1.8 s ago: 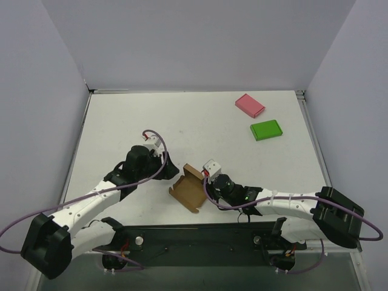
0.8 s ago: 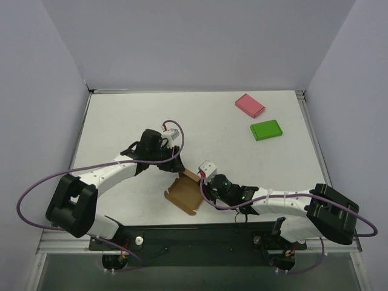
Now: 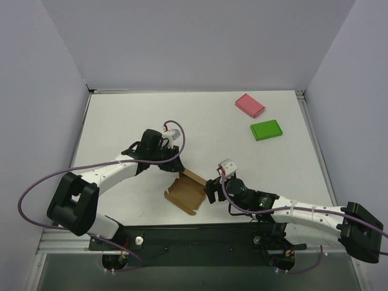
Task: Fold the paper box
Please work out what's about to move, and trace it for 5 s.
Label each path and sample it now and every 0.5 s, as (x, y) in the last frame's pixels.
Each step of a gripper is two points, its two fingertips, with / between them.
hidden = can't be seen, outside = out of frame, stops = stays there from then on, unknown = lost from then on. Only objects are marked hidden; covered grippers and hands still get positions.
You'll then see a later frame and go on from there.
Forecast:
brown cardboard box: (186, 192) (186, 192) (186, 191) (186, 191) (189, 189) (192, 187) (194, 186) (198, 185) (201, 184) stops
robot's left gripper: (180, 168)/(184, 169) (180, 168)/(185, 169) (180, 168)/(185, 169) (179, 167)/(184, 169) (180, 168)/(184, 169) (180, 170)/(185, 171) (180, 170)/(185, 171) (175, 164)/(185, 168) (174, 164)/(185, 168) (182, 157)/(192, 159) (186, 158)/(195, 160)
robot's right gripper: (205, 188)/(217, 180) (205, 194)/(213, 191) (201, 187)/(207, 184) (205, 183)/(208, 182) (208, 180)/(211, 180) (212, 178)/(213, 178) (213, 177)/(214, 177) (213, 182)/(224, 180) (214, 186)/(224, 183) (218, 180)/(227, 178) (218, 179)/(224, 178)

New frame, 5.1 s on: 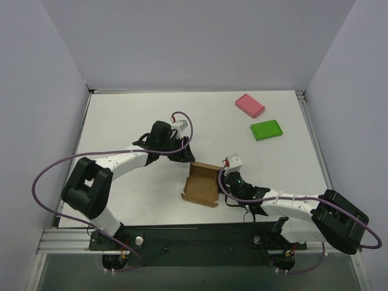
brown cardboard box: (202, 184) (203, 183) (204, 182) (204, 182) (205, 181) (206, 182) (207, 182) (207, 184) (207, 188) (208, 190) (210, 190)
robot's left gripper: (188, 158)/(195, 160) (190, 158)/(196, 159) (189, 157)/(198, 159) (197, 157)/(203, 162) (201, 163)/(207, 168) (200, 165)/(204, 170) (199, 166)/(203, 170) (199, 167)/(201, 171) (200, 170)/(202, 174) (202, 172)/(204, 176) (204, 173)/(206, 177)
robot's right gripper: (218, 179)/(224, 178) (217, 177)/(223, 175) (217, 175)/(224, 173) (217, 172)/(221, 171) (216, 174)/(219, 173) (216, 171)/(221, 169) (216, 167)/(223, 164) (216, 172)/(222, 169) (217, 174)/(222, 172) stops

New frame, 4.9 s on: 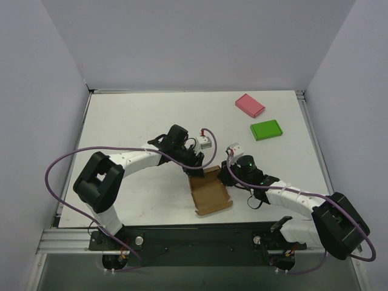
brown cardboard box: (209, 190) (213, 186) (216, 183) (216, 184) (213, 180) (210, 173) (211, 173) (212, 172) (212, 172) (208, 180) (207, 181)
robot's left gripper: (203, 173)/(205, 177) (206, 168)/(209, 172) (210, 165)/(213, 169) (208, 166)/(211, 169) (201, 166)/(205, 168) (196, 171)/(200, 172) (196, 171)/(201, 172) (188, 157)/(201, 161) (176, 137)/(190, 146) (172, 138)/(186, 147) (172, 140)/(185, 149)
robot's right gripper: (219, 174)/(220, 174) (223, 167)/(224, 167) (227, 164)/(229, 164) (226, 165)/(232, 165) (224, 168)/(238, 167) (225, 178)/(238, 183) (224, 180)/(229, 182) (231, 174)/(231, 174) (225, 166)/(225, 166) (216, 168)/(216, 168) (214, 160)/(225, 152)

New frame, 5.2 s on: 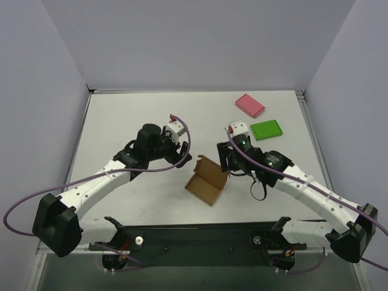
brown cardboard box: (207, 181) (207, 181) (207, 181) (207, 181) (207, 178) (207, 172) (207, 170) (207, 175) (208, 180) (207, 185) (207, 187)
robot's left gripper: (180, 146)/(192, 157) (190, 156)/(199, 165) (195, 157)/(200, 163) (198, 159)/(201, 162) (201, 160)/(201, 160) (196, 154)/(196, 154) (195, 157)/(195, 157) (195, 165)/(195, 165) (196, 172)/(196, 172) (195, 176)/(195, 176) (187, 186)/(187, 186)
robot's right gripper: (222, 161)/(235, 157) (225, 179)/(234, 180) (223, 180)/(228, 180) (225, 179)/(227, 179) (226, 177)/(226, 177) (223, 165)/(223, 165) (223, 162)/(223, 162) (224, 170)/(224, 170) (225, 177)/(225, 177) (211, 185)/(227, 186) (212, 185)/(227, 185)

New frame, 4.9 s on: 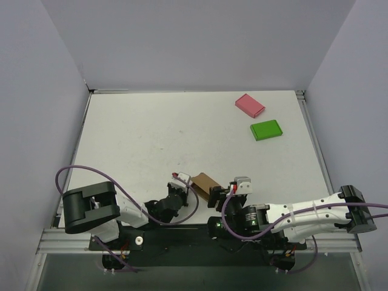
brown cardboard box: (207, 187) (205, 186) (204, 186) (204, 187) (205, 187) hidden (216, 186) (216, 185) (216, 186) hidden hidden
robot's left gripper: (189, 185)/(189, 185) (185, 186)/(187, 187) (169, 174)/(180, 177) (183, 176)/(193, 179) (186, 174)/(197, 177) (166, 147)/(178, 148) (167, 149)/(178, 152) (166, 148)/(178, 151) (167, 150)/(179, 153) (178, 161)/(188, 163) (182, 164)/(190, 166)
robot's right gripper: (212, 187)/(227, 187) (211, 181)/(221, 182) (205, 185)/(210, 185) (206, 191)/(210, 191) (203, 190)/(214, 189) (196, 198)/(211, 187) (200, 197)/(210, 187) (207, 192)/(210, 188) (210, 188)/(211, 187) (209, 188)/(209, 187) (208, 184)/(208, 183)

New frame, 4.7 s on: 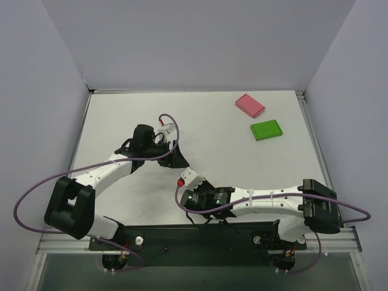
brown cardboard box: hidden hidden (213, 194) (211, 192) (208, 190) (200, 181) (195, 177) stops
robot's left gripper: (181, 164)/(190, 165) (182, 164)/(190, 166) (182, 164)/(190, 166) (182, 163)/(190, 166) (175, 159)/(184, 162) (164, 154)/(175, 157) (163, 154)/(174, 156) (163, 151)/(174, 156) (170, 156)/(181, 165) (168, 163)/(179, 172) (169, 166)/(177, 172)
robot's right gripper: (207, 186)/(207, 186) (208, 183)/(211, 180) (201, 186)/(216, 176) (202, 194)/(213, 184) (202, 193)/(204, 189) (199, 182)/(201, 178) (192, 181)/(195, 171) (195, 164)/(204, 151) (217, 165)/(225, 162) (212, 179)/(219, 178) (209, 175)/(215, 173)

